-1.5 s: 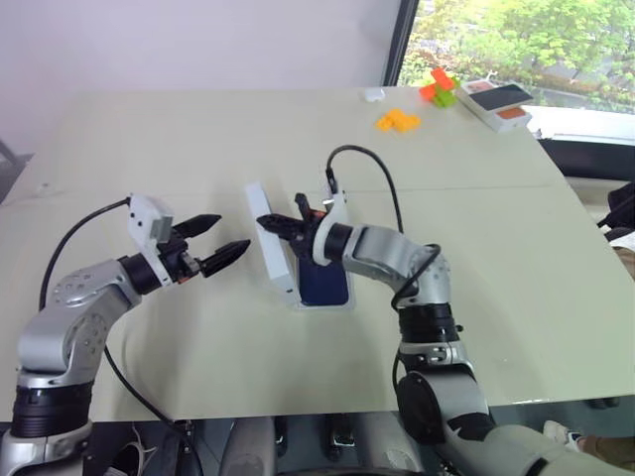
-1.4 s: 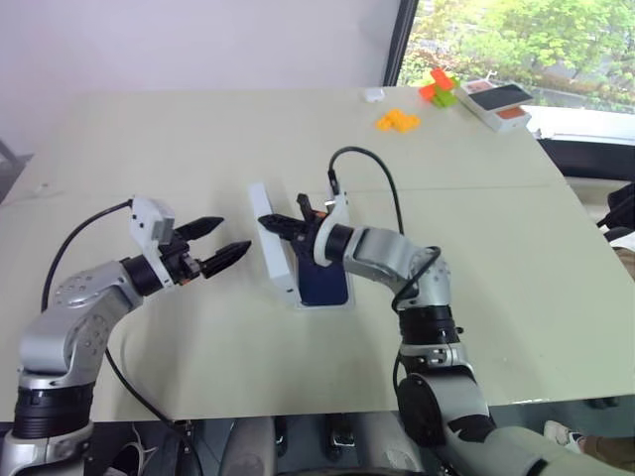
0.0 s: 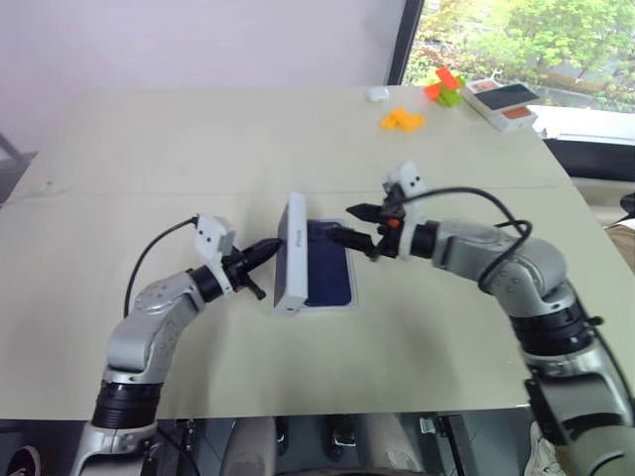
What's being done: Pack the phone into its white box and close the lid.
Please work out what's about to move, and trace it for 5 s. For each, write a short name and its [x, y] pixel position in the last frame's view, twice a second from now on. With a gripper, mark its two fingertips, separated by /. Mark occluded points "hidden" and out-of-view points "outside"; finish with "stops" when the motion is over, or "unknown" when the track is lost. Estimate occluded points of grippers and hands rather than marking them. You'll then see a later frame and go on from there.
white phone box lid: [292, 255] [304, 265] [305, 268] [305, 268] [309, 266] [316, 263] [326, 261] [331, 262] stops
left gripper: [283, 240]/[279, 241] [306, 234]/[302, 236] [291, 221]/[284, 222] [252, 252]/[247, 253] [264, 262]/[261, 264] [283, 257]/[281, 259] [294, 247]/[292, 249] [300, 244]/[298, 246] [299, 236]/[297, 238] [296, 239]/[293, 241] [298, 248]/[295, 249]
right gripper: [322, 232]/[345, 209] [348, 277]/[354, 235] [349, 270]/[353, 227] [348, 247]/[352, 222] [347, 240]/[350, 231] [347, 239]/[349, 240] [351, 241]/[353, 243] [356, 243]/[358, 245] [355, 237]/[357, 239] [361, 242]/[363, 244] [362, 254]/[364, 256]

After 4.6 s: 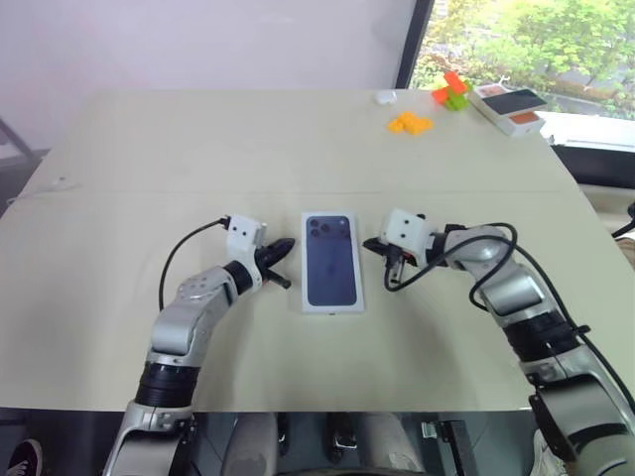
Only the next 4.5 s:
left gripper: [296, 240]/[293, 242] [298, 249]/[295, 251] [301, 259]/[298, 261] [307, 246]/[304, 249] [313, 233]/[310, 236] [319, 219]/[316, 223] [313, 236]/[310, 238] [308, 261]/[305, 263] [274, 252]/[252, 237] [246, 246]/[215, 223]
right gripper: [362, 243]/[364, 245] [362, 256]/[364, 258] [361, 270]/[363, 272] [354, 258]/[357, 260] [347, 246]/[350, 248] [340, 234]/[343, 236] [346, 256]/[349, 258] [355, 285]/[358, 286] [359, 255]/[367, 237] [365, 248]/[378, 210]

